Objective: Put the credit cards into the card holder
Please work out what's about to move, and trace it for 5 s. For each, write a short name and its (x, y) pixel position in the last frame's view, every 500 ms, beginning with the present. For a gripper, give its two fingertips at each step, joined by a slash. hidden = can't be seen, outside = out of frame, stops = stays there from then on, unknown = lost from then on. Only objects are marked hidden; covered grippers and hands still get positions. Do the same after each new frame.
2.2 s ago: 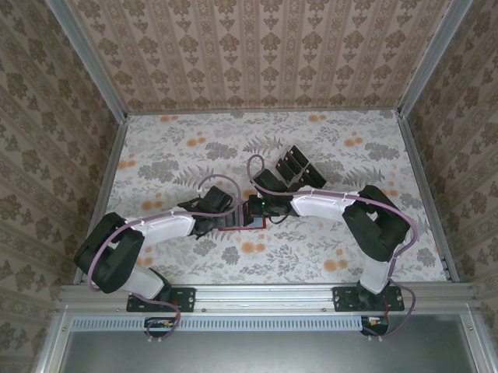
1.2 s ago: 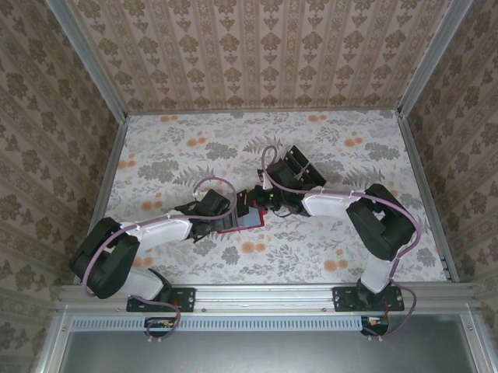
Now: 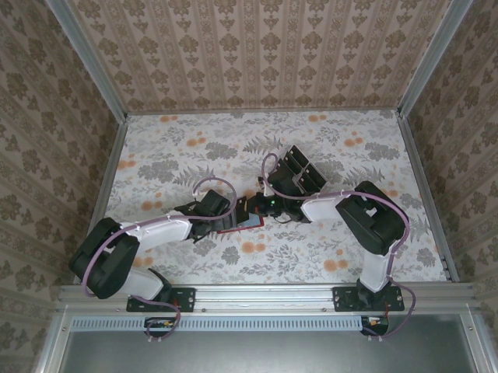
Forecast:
black credit card: (242, 211) (242, 212) (241, 213) (239, 214) (237, 215) (235, 216) (240, 215) (240, 216) (239, 216) (236, 218) (232, 219)
robot's left gripper: (197, 221)/(224, 218) (197, 221)/(224, 218) (197, 221)/(224, 218) (197, 221)/(224, 218) (197, 221)/(224, 218) (185, 222)/(212, 217) (181, 228)/(207, 222) stops
robot's right gripper: (246, 207)/(246, 207) (246, 210)/(246, 210) (246, 212)/(246, 212) (244, 213)/(245, 213) (241, 214)/(241, 214) (238, 215)/(241, 215) (238, 212)/(248, 214) (244, 209)/(253, 209) (249, 211)/(252, 210) (241, 215)/(244, 214) (235, 217)/(238, 216)

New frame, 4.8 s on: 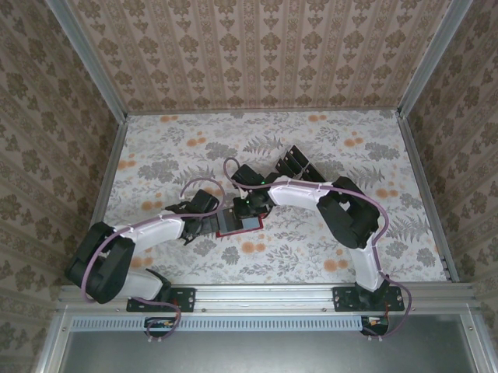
black credit card: (233, 219) (230, 220) (228, 220) (226, 221) (226, 221) (225, 221) stops
robot's left gripper: (183, 228)/(209, 223) (183, 228)/(210, 223) (184, 227)/(210, 223) (184, 227)/(210, 223) (184, 228)/(211, 223) (184, 227)/(211, 223) (182, 226)/(208, 221) (177, 226)/(203, 219) (179, 226)/(205, 220) (178, 226)/(204, 220) (174, 221)/(201, 214)
robot's right gripper: (238, 216)/(242, 215) (231, 219)/(234, 218) (233, 216)/(237, 215) (236, 216)/(239, 216) (237, 218)/(239, 218) (234, 219)/(236, 219) (232, 219)/(234, 219) (230, 220)/(232, 220) (229, 221)/(232, 221) (229, 218)/(233, 218) (237, 208)/(247, 207)

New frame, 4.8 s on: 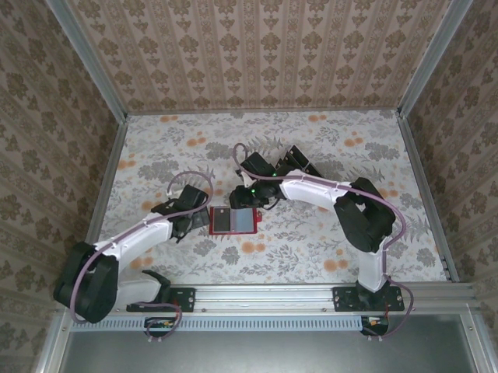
robot's left gripper: (173, 223)/(200, 215) (180, 220)/(208, 214) (195, 217)/(222, 215) (207, 223)/(234, 223) (209, 223)/(235, 225) (205, 225)/(232, 225) (205, 225)/(232, 226) (205, 225)/(232, 225) (191, 217)/(219, 214) (179, 223)/(207, 218) (180, 226)/(207, 220)
robot's right gripper: (233, 206)/(243, 205) (239, 213)/(250, 211) (235, 214)/(246, 213) (232, 214)/(243, 214) (232, 214)/(242, 213) (236, 212)/(247, 212) (238, 214)/(249, 215) (236, 215)/(247, 215) (223, 207)/(234, 208) (212, 215)/(223, 215) (216, 203)/(227, 203)

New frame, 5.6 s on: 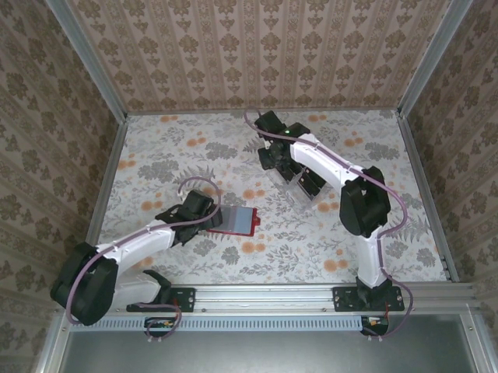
black credit card: (284, 170) (284, 170) (284, 170) (283, 169) (282, 169) (278, 167) (277, 159) (265, 172) (255, 192) (251, 200) (246, 207)
robot's left gripper: (188, 219)/(214, 213) (188, 219)/(214, 214) (188, 220)/(215, 214) (189, 220)/(216, 215) (190, 220)/(216, 215) (191, 219)/(217, 214) (189, 218)/(215, 213) (176, 223)/(203, 217) (183, 227)/(210, 222) (188, 230)/(215, 225) (195, 219)/(222, 214)
robot's right gripper: (267, 163)/(277, 160) (278, 166)/(286, 162) (282, 169)/(289, 165) (283, 170)/(288, 167) (283, 168)/(287, 165) (284, 170)/(286, 169) (283, 166)/(284, 166) (268, 164)/(269, 164) (255, 193)/(256, 193) (255, 196)/(256, 196) (247, 207)/(247, 207)

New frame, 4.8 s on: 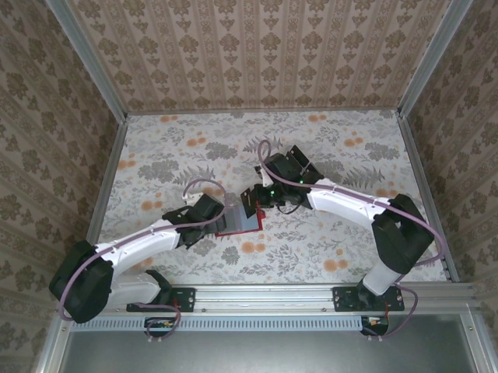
black credit card: (248, 203) (244, 213) (246, 216) (245, 214) (243, 213) (241, 212) (239, 212) stops
robot's left gripper: (189, 223)/(217, 218) (200, 217)/(226, 213) (197, 226)/(223, 222) (195, 227)/(221, 222) (194, 227)/(221, 221) (194, 227)/(220, 221) stops
robot's right gripper: (250, 202)/(251, 202) (246, 211)/(247, 211) (249, 214)/(250, 214) (248, 212)/(248, 212) (243, 208)/(244, 208) (243, 208)/(243, 208) (242, 210)/(242, 210) stops

